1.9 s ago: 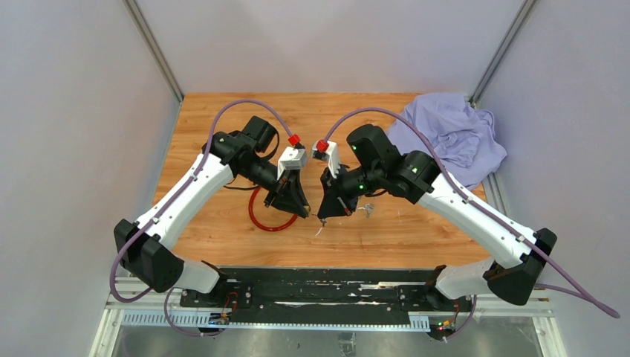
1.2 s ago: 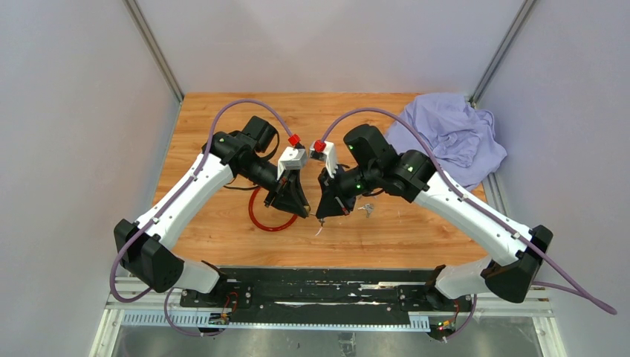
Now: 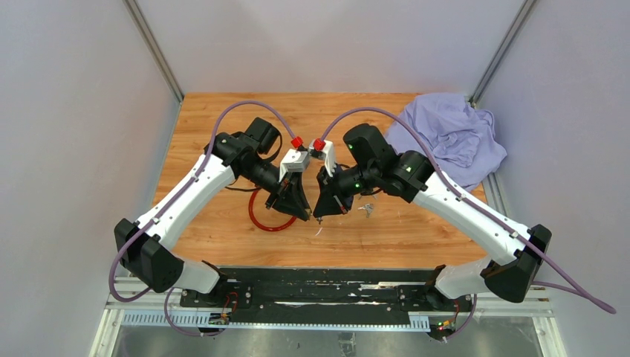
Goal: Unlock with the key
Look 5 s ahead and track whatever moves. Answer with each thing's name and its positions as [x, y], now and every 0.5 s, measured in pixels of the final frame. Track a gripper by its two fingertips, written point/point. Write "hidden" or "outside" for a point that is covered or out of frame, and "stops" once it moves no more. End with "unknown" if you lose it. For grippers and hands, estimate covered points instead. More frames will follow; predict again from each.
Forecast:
small silver keys on ring: [318, 219] [319, 219] [319, 217] [318, 209] [319, 209] [318, 207] stops
robot's right gripper: [313, 214]/[313, 214] [312, 214]/[312, 213] [312, 213]/[313, 210] [307, 216]/[314, 200] [320, 201]/[325, 192] [320, 205]/[321, 201] [321, 204]/[321, 203] [317, 204]/[317, 204] [313, 204]/[314, 202] [318, 207]/[320, 201] [318, 210]/[320, 203]

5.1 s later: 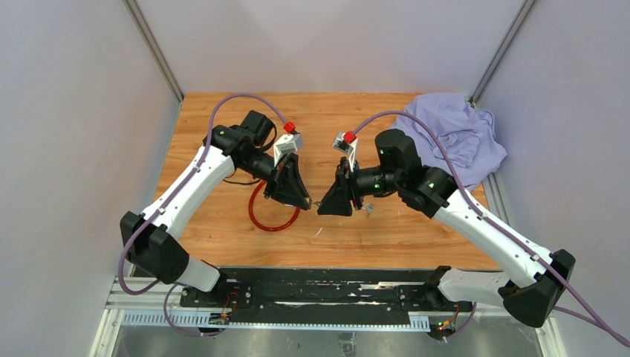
robot's right gripper: [318, 211]/[321, 203] [318, 208]/[318, 207] [316, 208]/[316, 208] [311, 209]/[311, 209] [308, 217]/[313, 206] [315, 206]/[318, 200] [310, 199]/[311, 197] [312, 201]/[314, 197] [312, 201]/[314, 197] [310, 201]/[310, 201] [305, 204]/[305, 203]

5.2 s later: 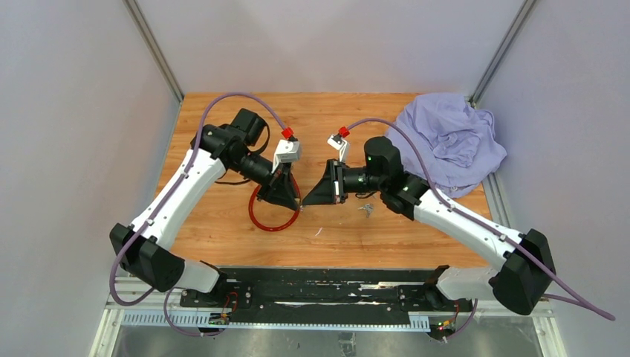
brass padlock with long shackle: [289, 200] [286, 199] [289, 185] [301, 167] [308, 144] [307, 143] [306, 144] [305, 143] [305, 146] [305, 150] [303, 156]
small silver keys on ring: [302, 205] [299, 205] [305, 187] [315, 167] [324, 137] [322, 134] [321, 135] [321, 136] [320, 141] [319, 146] [316, 149]
robot's left gripper: [299, 204]/[299, 206] [295, 202]/[294, 205] [299, 188]/[299, 191] [315, 158]/[316, 159] [321, 137]/[322, 138] [318, 137]/[318, 138] [317, 137]/[318, 138] [317, 136]/[318, 138] [317, 137]/[317, 138] [314, 142]/[316, 147] [314, 152]/[314, 159]
robot's right gripper: [302, 203]/[302, 203] [299, 202]/[299, 202] [306, 201]/[313, 198] [317, 196]/[326, 186] [301, 164]/[307, 156] [296, 153]/[298, 147] [292, 163]/[293, 156] [295, 158]/[295, 153] [295, 151]/[295, 151] [297, 160]/[297, 159] [296, 163]/[297, 162]

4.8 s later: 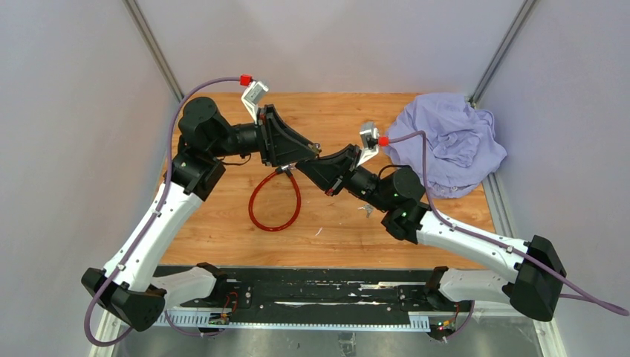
brass padlock with long shackle: [304, 154] [301, 161] [300, 162] [300, 162] [298, 165] [297, 166] [296, 168] [294, 181] [298, 202] [298, 206] [296, 208]
small silver keys on ring: [317, 149] [315, 150] [314, 151] [313, 152] [310, 155] [308, 156] [308, 160] [308, 173] [311, 194] [312, 198] [310, 200]
robot's left gripper: [314, 148]/[315, 153] [312, 158]/[313, 166] [310, 158]/[311, 163] [306, 153]/[308, 161] [307, 155]/[308, 161] [306, 157]/[308, 163] [306, 160]/[306, 162] [303, 174]/[304, 176] [306, 197]/[307, 198] [306, 201]/[306, 203] [306, 203]/[306, 205]
robot's right gripper: [297, 162]/[297, 161] [296, 163]/[296, 163] [295, 165]/[295, 165] [295, 166]/[295, 166] [292, 171]/[292, 171] [291, 173]/[292, 172] [290, 174]/[290, 173] [311, 179]/[318, 168] [314, 190]/[317, 183] [313, 198]/[314, 191] [310, 197]/[310, 196]

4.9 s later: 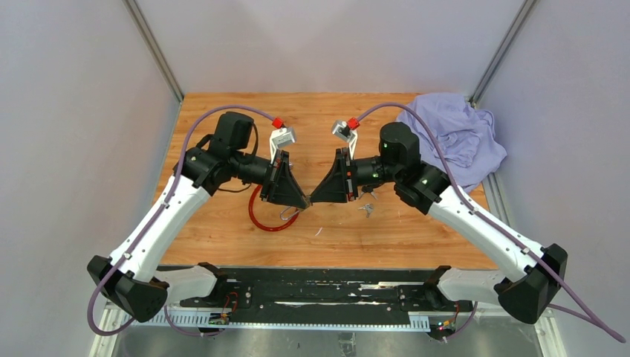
brass padlock with long shackle: [296, 208] [295, 210] [293, 210] [293, 205] [293, 199] [294, 193] [307, 186] [311, 187] [311, 190] [311, 203] [314, 201]
small silver keys on ring: [310, 200] [309, 201] [308, 202] [308, 198] [308, 195] [310, 189] [320, 177] [323, 177] [324, 178] [321, 193] [323, 192]
robot's left gripper: [306, 203]/[306, 204] [305, 205]/[305, 206] [304, 204]/[304, 206] [296, 195]/[297, 197] [294, 191]/[294, 194] [307, 189]/[308, 192] [317, 173]/[318, 174] [320, 183]/[321, 183] [321, 181]/[321, 182] [318, 174]/[321, 183] [284, 157]/[294, 171]
robot's right gripper: [311, 198]/[311, 196] [308, 198]/[308, 197] [305, 199]/[305, 199] [299, 194]/[299, 193] [298, 191]/[298, 191] [324, 197]/[329, 187] [311, 200]/[320, 190] [309, 198]/[313, 189] [305, 192]/[306, 189] [306, 190]/[306, 189] [310, 185]/[310, 185]

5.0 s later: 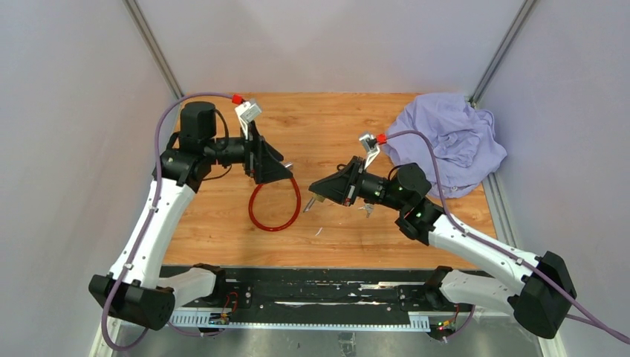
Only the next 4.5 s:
brass padlock with long shackle: [314, 201] [310, 184] [316, 182] [322, 184] [320, 197] [319, 209] [319, 218] [319, 223] stops
small silver keys on ring: [323, 191] [320, 173] [326, 172] [331, 175] [329, 189] [328, 201] [331, 210] [333, 215] stops
robot's left gripper: [283, 158]/[293, 174] [288, 187]/[296, 211] [296, 186]/[299, 194] [282, 174]/[290, 189] [263, 169]/[277, 184] [263, 168]/[277, 182] [264, 168]/[278, 183] [264, 170]/[280, 186] [264, 173]/[278, 192] [252, 165]/[271, 185]
robot's right gripper: [310, 185]/[311, 184] [308, 167]/[309, 167] [309, 166]/[310, 167] [322, 172]/[323, 173] [314, 187]/[315, 187] [318, 197]/[319, 197] [320, 203]/[324, 203] [322, 195]/[334, 193] [333, 200]/[351, 196] [368, 205]/[385, 205]

